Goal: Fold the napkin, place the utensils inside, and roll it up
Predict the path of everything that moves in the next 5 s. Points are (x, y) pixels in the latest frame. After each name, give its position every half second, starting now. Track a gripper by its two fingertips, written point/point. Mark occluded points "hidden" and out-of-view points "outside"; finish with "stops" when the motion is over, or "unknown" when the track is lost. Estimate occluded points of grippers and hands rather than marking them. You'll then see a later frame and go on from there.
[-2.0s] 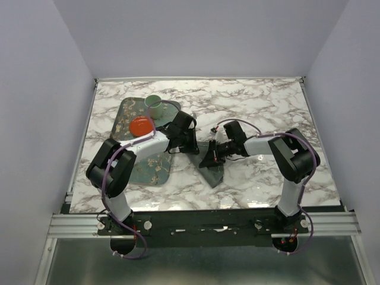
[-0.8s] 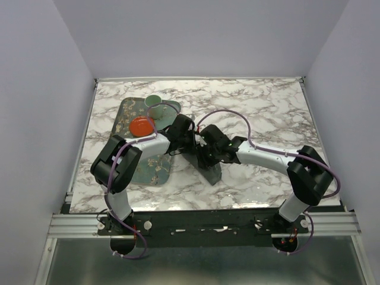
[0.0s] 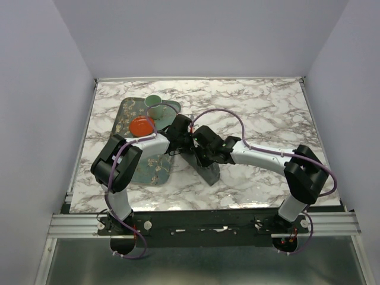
robot's left gripper: (197, 151)/(197, 151) (197, 150)/(197, 150) (197, 150)/(198, 150) (194, 138)/(196, 137) (186, 133)/(188, 132) (188, 150)/(193, 150) (192, 148)/(196, 148) (197, 146)/(199, 146) (192, 145)/(194, 144) stops
robot's right gripper: (198, 163)/(200, 163) (195, 167)/(201, 163) (194, 167)/(202, 162) (196, 164)/(202, 162) (194, 163)/(199, 161) (199, 163)/(202, 163) (201, 162)/(202, 163) (201, 162)/(203, 163) (204, 159)/(208, 160) (197, 158)/(205, 153) (198, 163)/(206, 157)

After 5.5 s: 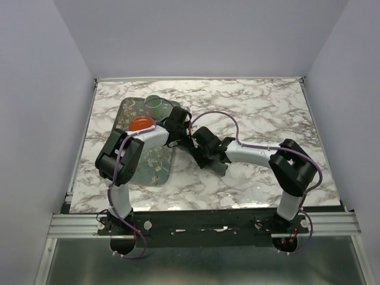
robot's left gripper: (194, 143)/(196, 143) (189, 136)/(194, 135) (194, 138)/(198, 137) (199, 145)/(201, 145) (200, 146)/(201, 146) (199, 146)/(201, 146) (200, 146)/(201, 146) (200, 146)/(201, 146) (198, 145)/(202, 145) (196, 141)/(201, 141) (196, 129)/(202, 128)

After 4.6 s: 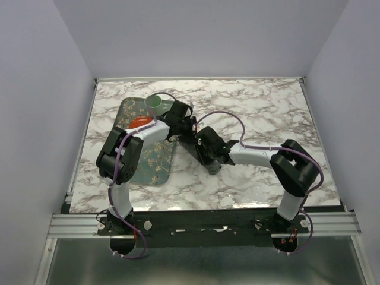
robot's left gripper: (195, 140)/(201, 139) (196, 128)/(202, 127) (199, 147)/(203, 147) (198, 145)/(203, 145) (198, 144)/(202, 144) (198, 144)/(202, 144) (198, 143)/(202, 143) (198, 144)/(202, 144) (198, 145)/(202, 144) (196, 142)/(201, 141) (193, 136)/(198, 135)
robot's right gripper: (200, 159)/(205, 156) (202, 157)/(206, 156) (206, 157)/(209, 157) (205, 157)/(209, 158) (209, 159)/(216, 158) (200, 159)/(211, 153) (202, 158)/(211, 153) (199, 161)/(210, 155) (199, 160)/(209, 155) (203, 160)/(209, 157) (203, 156)/(207, 156)

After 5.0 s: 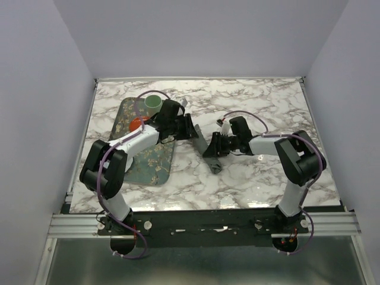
robot's left gripper: (193, 137)/(198, 136) (202, 141)/(206, 141) (201, 143)/(204, 143) (200, 143)/(204, 143) (199, 142)/(202, 142) (199, 142)/(203, 141) (196, 129)/(201, 127) (195, 131)/(199, 130) (199, 144)/(199, 144) (195, 147)/(196, 147) (196, 148)/(196, 148)
robot's right gripper: (203, 156)/(207, 156) (204, 158)/(208, 159) (208, 158)/(214, 159) (198, 161)/(211, 155) (201, 160)/(213, 153) (206, 159)/(212, 155) (211, 156)/(216, 155) (209, 153)/(213, 154) (206, 153)/(213, 154) (207, 156)/(216, 156) (199, 152)/(212, 148)

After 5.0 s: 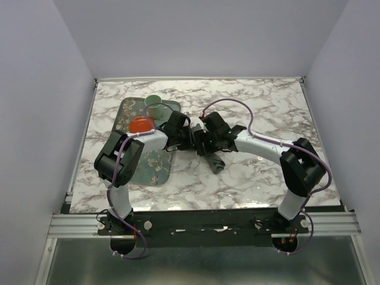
dark grey cloth napkin: (208, 148) (207, 149) (206, 150) (206, 150) (206, 150) (206, 150) (207, 150) (208, 150) (208, 150) (219, 144) (230, 138)
robot's left gripper: (197, 148)/(197, 148) (195, 150)/(195, 150) (187, 138)/(188, 138) (186, 137)/(186, 137) (185, 136)/(185, 136) (187, 135)/(187, 135) (178, 138)/(178, 138) (171, 135)/(171, 135) (172, 135)/(172, 135) (199, 139)/(199, 139) (211, 132)/(211, 132)
robot's right gripper: (199, 152)/(211, 148) (202, 148)/(217, 143) (198, 147)/(212, 142) (199, 149)/(212, 145) (198, 151)/(212, 145) (201, 154)/(212, 148) (198, 153)/(209, 147) (200, 152)/(210, 147) (206, 150)/(211, 148) (219, 145)/(224, 144) (229, 136)/(237, 137)

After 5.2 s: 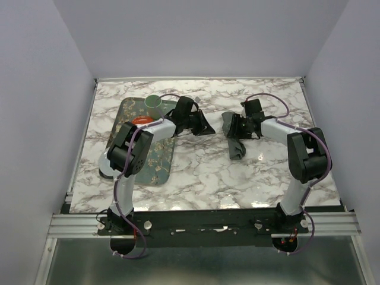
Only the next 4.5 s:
robot's left gripper: (215, 132)/(215, 132) (218, 129)/(220, 127) (219, 132)/(222, 130) (219, 133)/(221, 131) (219, 132)/(221, 131) (220, 128)/(221, 128) (223, 134)/(223, 134) stops

